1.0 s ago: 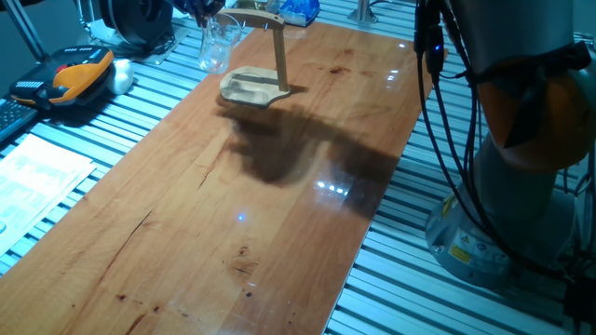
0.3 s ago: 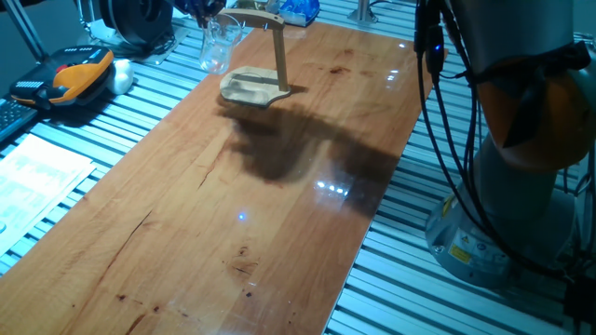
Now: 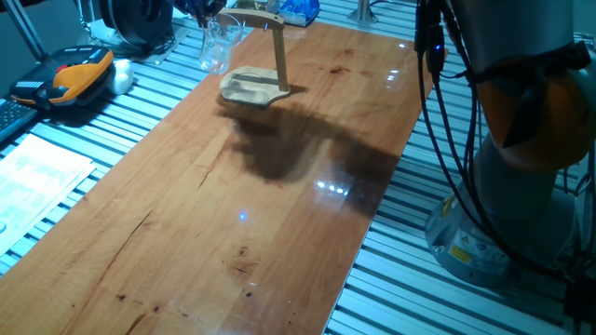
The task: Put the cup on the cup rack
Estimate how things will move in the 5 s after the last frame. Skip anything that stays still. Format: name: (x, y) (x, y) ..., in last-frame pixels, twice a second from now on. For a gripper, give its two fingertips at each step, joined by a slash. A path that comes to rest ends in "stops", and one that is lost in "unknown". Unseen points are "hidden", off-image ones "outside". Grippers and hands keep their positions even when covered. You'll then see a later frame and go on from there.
gripper: (204, 26)/(205, 26) (204, 26)/(205, 26) (204, 26)/(206, 26) (205, 24)/(207, 25) (205, 25)/(207, 25) (205, 25)/(207, 25) (202, 24)/(209, 25) (199, 24)/(212, 25) (200, 25)/(203, 25) (191, 27)/(191, 27) (194, 42)/(194, 42)

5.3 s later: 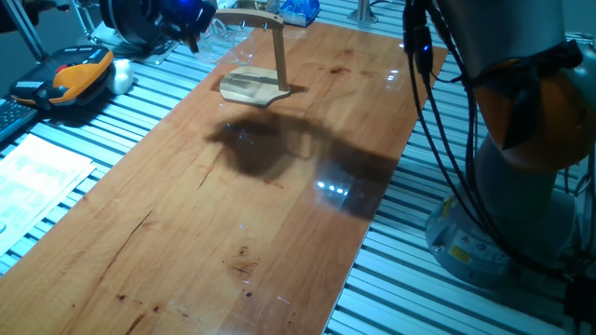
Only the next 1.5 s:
gripper: (195, 51)/(195, 51) (196, 64)/(196, 64) (198, 72)/(198, 72) (198, 73)/(198, 73)

